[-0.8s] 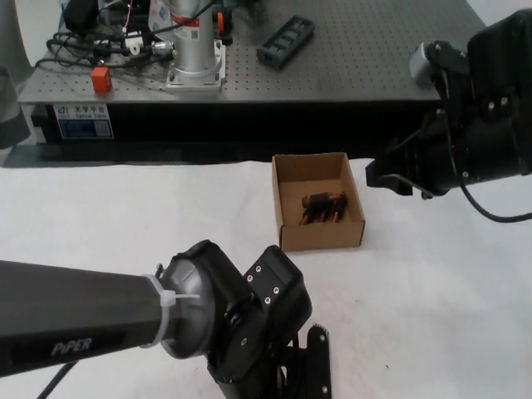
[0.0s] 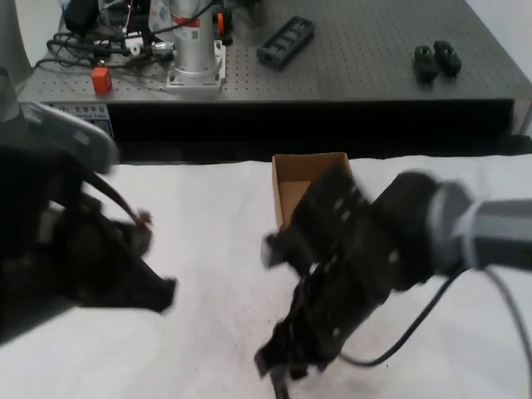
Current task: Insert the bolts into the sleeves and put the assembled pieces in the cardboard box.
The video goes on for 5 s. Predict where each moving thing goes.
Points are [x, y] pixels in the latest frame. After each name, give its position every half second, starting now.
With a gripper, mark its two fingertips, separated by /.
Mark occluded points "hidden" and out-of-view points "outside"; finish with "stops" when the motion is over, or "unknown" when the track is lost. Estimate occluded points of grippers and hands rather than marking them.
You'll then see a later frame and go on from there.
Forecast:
copper bolt: [140, 259] [128, 246] [117, 232] [222, 231] [278, 156] [309, 183] [314, 181] [327, 208] [344, 143] [317, 207] [288, 220]
black sleeve: [280, 386] [280, 389] [280, 393] [303, 271] [349, 327] [318, 278] [313, 259] [327, 224] [343, 133] [317, 204] [288, 216]
left gripper: [148, 236]/[136, 231] [137, 223]/[123, 218] [126, 210]/[111, 205] [235, 218]/[223, 208] [288, 139]/[278, 131] [320, 162]/[311, 155] [326, 160]/[318, 152] [333, 188]/[325, 180] [306, 223]/[298, 214] [208, 295]/[196, 287] [136, 354]/[125, 345]
right gripper: [273, 387]/[298, 374] [275, 392]/[293, 384] [277, 397]/[288, 394] [298, 273]/[306, 263] [343, 333]/[350, 321] [311, 286]/[319, 274] [306, 266]/[314, 255] [321, 232]/[328, 221] [339, 142]/[346, 131] [314, 211]/[328, 205] [309, 179]/[335, 170]

